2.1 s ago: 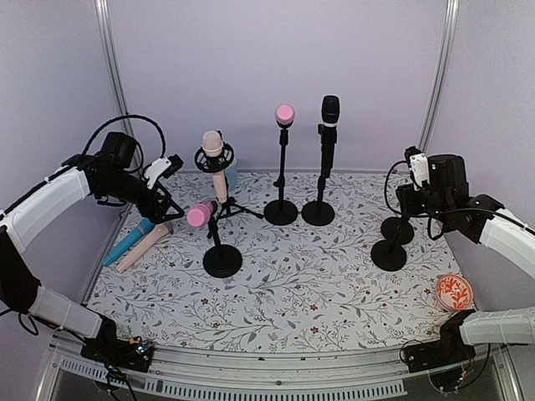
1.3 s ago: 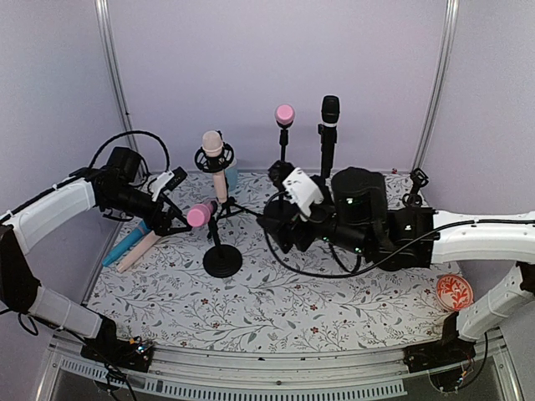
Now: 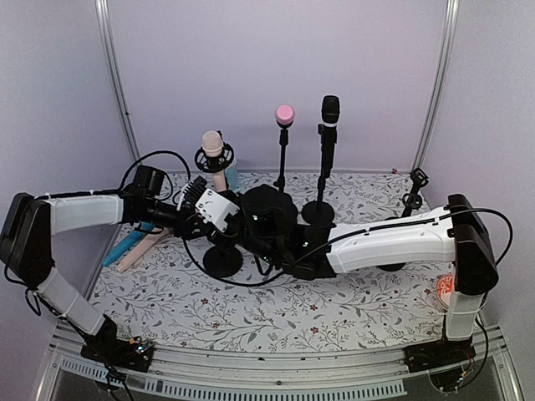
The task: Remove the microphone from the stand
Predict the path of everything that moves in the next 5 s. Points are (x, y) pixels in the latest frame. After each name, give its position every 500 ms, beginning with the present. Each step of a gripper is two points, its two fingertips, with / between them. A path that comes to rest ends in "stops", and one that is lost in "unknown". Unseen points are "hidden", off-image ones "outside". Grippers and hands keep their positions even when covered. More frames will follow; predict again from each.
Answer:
pink microphone: hidden (216, 214) (226, 209) (225, 211) (213, 217) (199, 221) (191, 214) (191, 213) (197, 219) (195, 226) (158, 243)
black stand with ring clip: (220, 246) (222, 244) (223, 243) (218, 251) (204, 264) (198, 268) (198, 266) (202, 260) (210, 257) stops
robot's left gripper: (213, 224)/(217, 231) (223, 224)/(226, 227) (231, 223)/(236, 230) (228, 235)/(229, 238) (209, 242)/(211, 246) (205, 246)/(206, 250) (206, 242)/(205, 246) (207, 235)/(207, 240) (215, 234)/(216, 239) (220, 237)/(221, 242) (214, 233)/(216, 237)
robot's right gripper: (196, 216)/(209, 197) (206, 221)/(224, 198) (215, 216)/(229, 198) (217, 223)/(231, 203) (197, 241)/(220, 201) (192, 236)/(208, 197) (181, 224)/(187, 199) (179, 226)/(182, 204) (188, 233)/(189, 211) (192, 242)/(192, 219) (126, 266)/(130, 218)

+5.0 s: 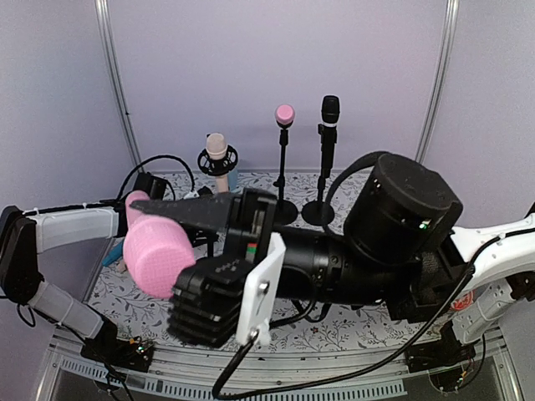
pink microphone: (155, 245) (187, 173) (184, 185) (167, 204) (144, 222) (126, 241) (127, 261) (126, 267) stops
black stand with ring clip: (209, 257) (202, 261) (197, 260) (196, 261) (196, 261) (197, 260) (198, 257) (197, 255) (267, 245) (329, 232) (349, 228)
robot's left gripper: (214, 233)/(216, 237) (200, 230)/(206, 255) (175, 208)/(181, 241) (176, 211)/(175, 225) (143, 209)/(147, 217) (117, 258)/(122, 265) (113, 268)/(121, 281) (116, 259)/(126, 276) (124, 223)/(138, 243) (134, 216)/(148, 235) (140, 211)/(155, 233)
robot's right gripper: (128, 251)/(134, 202) (167, 182)/(183, 151) (170, 196)/(184, 178) (159, 196)/(171, 182) (180, 210)/(204, 187) (168, 232)/(190, 208) (175, 235)/(187, 221) (181, 231)/(191, 220) (253, 222)/(264, 212) (334, 195)/(346, 189) (342, 200)/(365, 189)

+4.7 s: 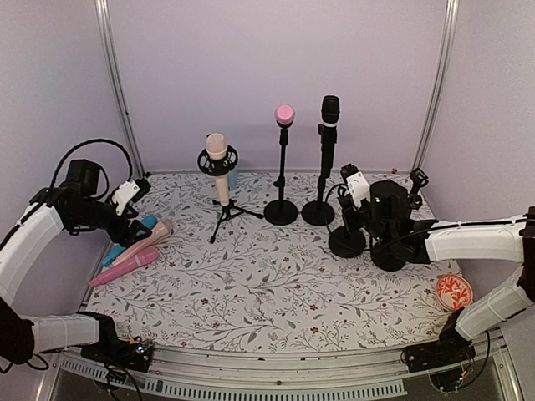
black microphone: (329, 134) (329, 134) (329, 134) (329, 134) (330, 136) (331, 140) (323, 154) (285, 190) (260, 203) (254, 211) (251, 210)
black telescopic stand with clamp: (320, 185) (320, 185) (320, 185) (320, 185) (321, 186) (318, 191) (302, 213) (271, 252) (249, 259) (244, 267) (243, 267)
robot's left gripper: (137, 215)/(151, 234) (141, 212)/(156, 235) (140, 207)/(155, 231) (143, 206)/(158, 230) (140, 205)/(155, 230) (145, 197)/(158, 221) (156, 193)/(163, 217) (191, 193)/(191, 216) (220, 184)/(215, 216) (239, 191)/(226, 223) (237, 204)/(227, 223)
robot's right gripper: (341, 198)/(353, 192) (340, 181)/(373, 170) (342, 151)/(377, 142) (311, 120)/(343, 109) (314, 122)/(331, 117) (322, 129)/(335, 124) (309, 142)/(319, 134) (263, 187)/(272, 174) (239, 199)/(247, 183) (233, 213)/(237, 194) (230, 212)/(235, 193)

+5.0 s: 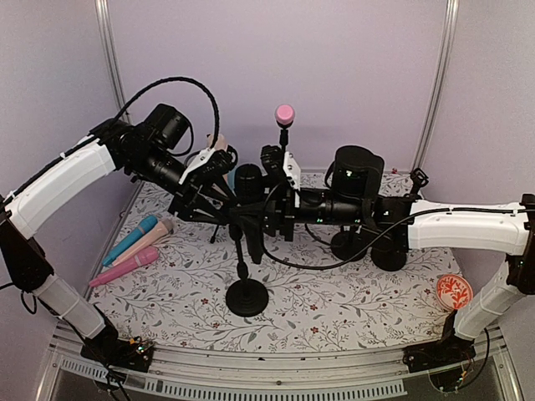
black microphone: (251, 210) (269, 179) (287, 149) (256, 157) (225, 160) (195, 176) (172, 222) (161, 255) (160, 261) stops
black telescopic stand with clamp: (243, 267) (245, 257) (247, 248) (247, 244) stops
robot's left gripper: (237, 204)/(227, 223) (233, 207)/(230, 214) (242, 194)/(236, 211) (234, 161)/(221, 204) (215, 167)/(208, 191) (198, 179)/(195, 191) (163, 235)/(165, 244) (155, 256)/(158, 265) (153, 256)/(159, 270) (155, 236)/(167, 260) (157, 207)/(169, 232)
robot's right gripper: (230, 212)/(234, 193) (228, 200)/(233, 181) (283, 120)/(290, 99) (240, 146)/(248, 129) (192, 156)/(203, 140) (194, 169)/(216, 140) (280, 180)/(295, 163) (284, 252)/(300, 240) (263, 259)/(281, 247) (240, 253)/(256, 241) (241, 246)/(247, 241)

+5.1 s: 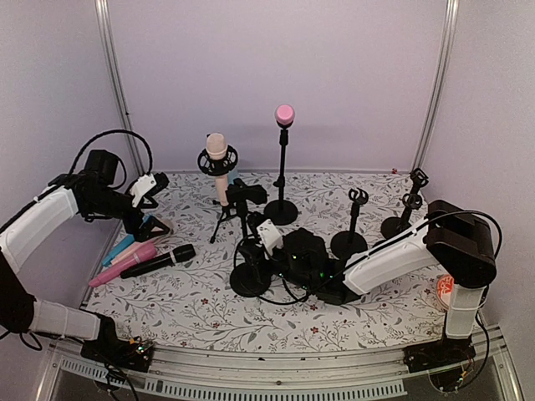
black telescopic stand with clamp: (248, 243) (242, 228) (215, 189) (211, 184) (209, 174) (207, 154) (212, 150) (208, 149) (205, 149) (199, 148) (187, 156)
robot's left gripper: (157, 206)/(168, 231) (162, 178)/(173, 210) (202, 207)/(204, 231) (209, 220)/(208, 224) (209, 220)/(206, 225) (208, 199)/(205, 205) (212, 188)/(211, 193) (209, 187)/(208, 193) (206, 196)/(202, 201) (196, 194)/(190, 198) (194, 174)/(189, 178)
robot's right gripper: (241, 246)/(247, 241) (234, 231)/(241, 226) (203, 197)/(211, 193) (195, 194)/(203, 189) (195, 191)/(197, 183) (199, 174)/(219, 155) (195, 168)/(211, 162) (192, 161)/(203, 157) (187, 171)/(193, 163) (180, 172)/(179, 161) (191, 195)/(198, 166)

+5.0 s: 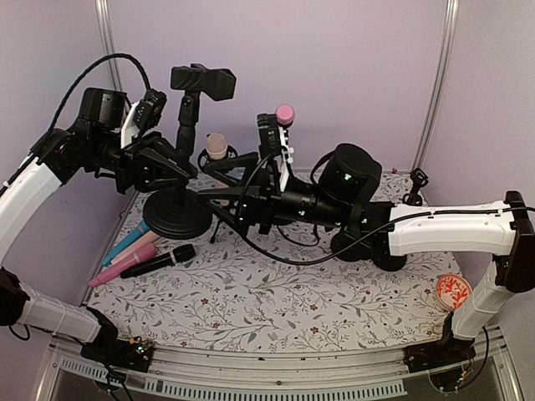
black telescopic stand with clamp: (186, 157) (188, 164) (191, 177) (194, 189) (246, 214) (304, 239) (346, 258) (350, 259) stops
robot's left gripper: (194, 173)/(188, 177) (198, 184)/(194, 189) (197, 191)/(193, 196) (202, 191)/(194, 204) (197, 193)/(194, 225) (190, 194)/(188, 226) (185, 189)/(184, 221) (185, 188)/(183, 220) (180, 177)/(180, 207) (178, 171)/(179, 199) (178, 168)/(179, 194)
robot's right gripper: (196, 198)/(204, 169) (182, 167)/(198, 145) (182, 167)/(189, 160) (187, 175)/(194, 169) (295, 238)/(303, 234) (338, 246)/(346, 243) (338, 252)/(355, 247) (320, 264)/(357, 259) (327, 231)/(369, 232) (299, 137)/(335, 133) (276, 126)/(310, 112)

